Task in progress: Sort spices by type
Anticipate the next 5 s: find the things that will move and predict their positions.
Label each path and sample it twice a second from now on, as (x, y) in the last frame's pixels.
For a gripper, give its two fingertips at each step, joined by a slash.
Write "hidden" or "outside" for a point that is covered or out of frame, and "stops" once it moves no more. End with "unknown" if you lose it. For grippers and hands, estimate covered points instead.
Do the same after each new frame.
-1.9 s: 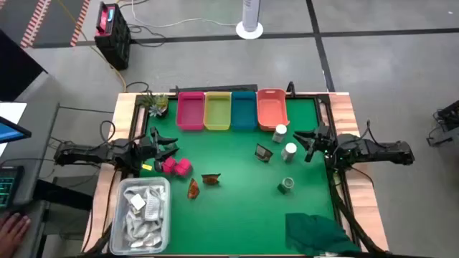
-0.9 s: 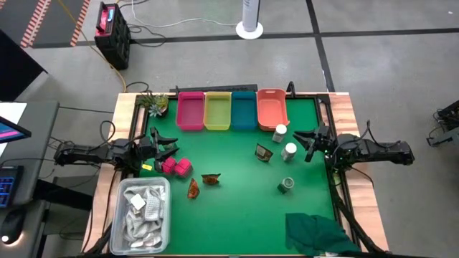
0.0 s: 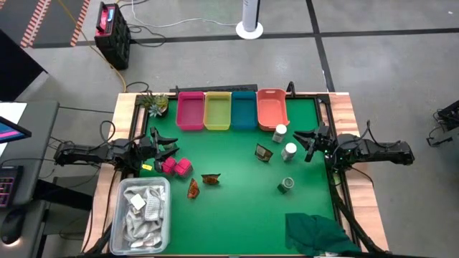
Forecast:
orange plastic tray: (273, 110) (273, 110) (273, 110) (273, 110) (273, 110) (273, 110) (273, 110) (273, 109) (282, 108) (280, 111) (277, 114)
robot's left gripper: (178, 142)/(179, 149) (178, 142)/(179, 149) (177, 140)/(177, 146) (170, 132)/(171, 137) (175, 131)/(179, 137) (182, 128)/(187, 135) stops
robot's right gripper: (293, 135)/(295, 132) (293, 135)/(295, 132) (294, 133)/(295, 130) (296, 130)/(297, 128) (288, 128)/(292, 121) (276, 130)/(284, 118) (276, 134)/(282, 122) (274, 136)/(279, 127) (277, 134)/(281, 127) (277, 135)/(281, 127) (279, 140)/(281, 131)

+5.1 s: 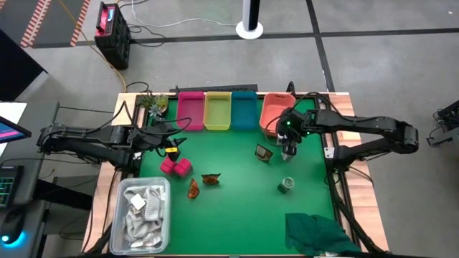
white-capped spice jar: (281, 138) (281, 139) (280, 138) (280, 137) (278, 135) (276, 133) (274, 127) (275, 112) (275, 112) (274, 115) (273, 117)
robot's right gripper: (279, 141)/(281, 132) (279, 142)/(282, 132) (280, 142)/(282, 130) (280, 142)/(281, 130) (281, 142)/(282, 131) (281, 143)/(281, 134) (275, 126)/(277, 116) (275, 109)/(280, 100) (271, 106)/(277, 99) (266, 113)/(270, 105) (271, 118)/(276, 110)

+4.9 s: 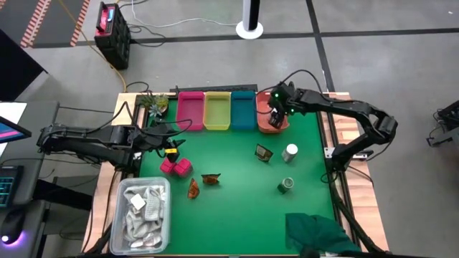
white-capped spice jar: (289, 152) (289, 152) (289, 152) (289, 152) (289, 152) hidden hidden hidden (289, 133) (281, 119) (273, 105)
robot's left gripper: (181, 133)/(185, 140) (181, 133)/(185, 140) (182, 132)/(186, 139) (188, 130)/(192, 136) (188, 117)/(194, 125) (189, 121)/(195, 129) (189, 123)/(195, 132) (190, 126)/(195, 134) (190, 127)/(195, 135) (192, 132)/(196, 140) (194, 137)/(198, 146)
robot's right gripper: (272, 117)/(276, 109) (270, 121)/(275, 111) (279, 125)/(287, 115) (288, 146)/(296, 137) (288, 150)/(297, 141) (286, 152)/(294, 143) (287, 157)/(295, 148) (290, 152)/(295, 145) (296, 120)/(304, 114) (279, 101)/(286, 95) (270, 105)/(276, 99)

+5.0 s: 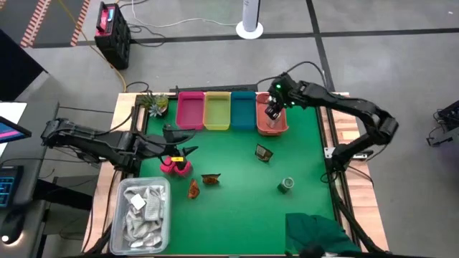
brown spice packet: (210, 179) (210, 179) (210, 179) (210, 179) (210, 179) (210, 179) (210, 179) (210, 179) (209, 175) (205, 151) (195, 124)
robot's left gripper: (194, 137)/(198, 146) (196, 141)/(200, 150) (196, 141)/(200, 150) (202, 148)/(204, 159) (209, 156)/(210, 166) (213, 157)/(214, 167) (213, 160)/(214, 171) (215, 167)/(215, 178) (212, 173)/(212, 180) (207, 145)/(207, 145) (192, 109)/(192, 109)
robot's right gripper: (270, 105)/(276, 99) (267, 107)/(273, 101) (267, 107)/(274, 99) (266, 104)/(274, 94) (260, 122)/(266, 111) (264, 127)/(271, 116) (266, 135)/(271, 124) (267, 134)/(274, 123) (267, 137)/(273, 126) (266, 138)/(272, 127) (266, 142)/(271, 131)

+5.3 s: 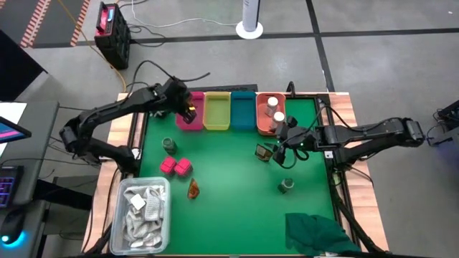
brown spice packet: (189, 108) (194, 124) (194, 125) (194, 120) stops
brown spice packet: (193, 189) (193, 189) (193, 189) (193, 189) (193, 189) (193, 189) (193, 189) (193, 189) (193, 189) (203, 174) (212, 136)
robot's left gripper: (190, 107)/(190, 107) (195, 119)/(195, 119) (192, 119)/(193, 122) (193, 109)/(197, 116) (211, 118)/(213, 126) (196, 164)/(193, 174) (190, 175)/(197, 181) (188, 184)/(196, 190) (192, 186)/(194, 189) (203, 177)/(203, 177) (211, 125)/(211, 125)

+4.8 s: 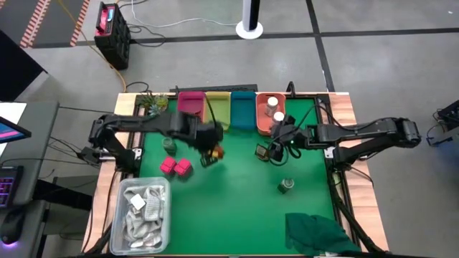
brown spice packet: (216, 152) (206, 113) (199, 108) (193, 112) (194, 112) (193, 111) (192, 108) hidden hidden hidden (192, 108)
robot's left gripper: (211, 145)/(211, 145) (202, 102)/(202, 102) (190, 92)/(190, 92) (189, 104)/(189, 104) (191, 104)/(191, 104) (193, 107)/(193, 110) (203, 94)/(205, 98) (222, 125)/(221, 130) (228, 127)/(228, 132) (229, 132)/(228, 138) (246, 145)/(244, 152)
robot's right gripper: (265, 142)/(270, 130) (264, 143)/(269, 131) (263, 143)/(268, 131) (262, 145)/(267, 133) (262, 145)/(267, 133) (262, 146)/(267, 134) (263, 146)/(268, 134) (267, 148)/(272, 137) (270, 153)/(274, 141) (266, 156)/(269, 148) (266, 151)/(267, 151)

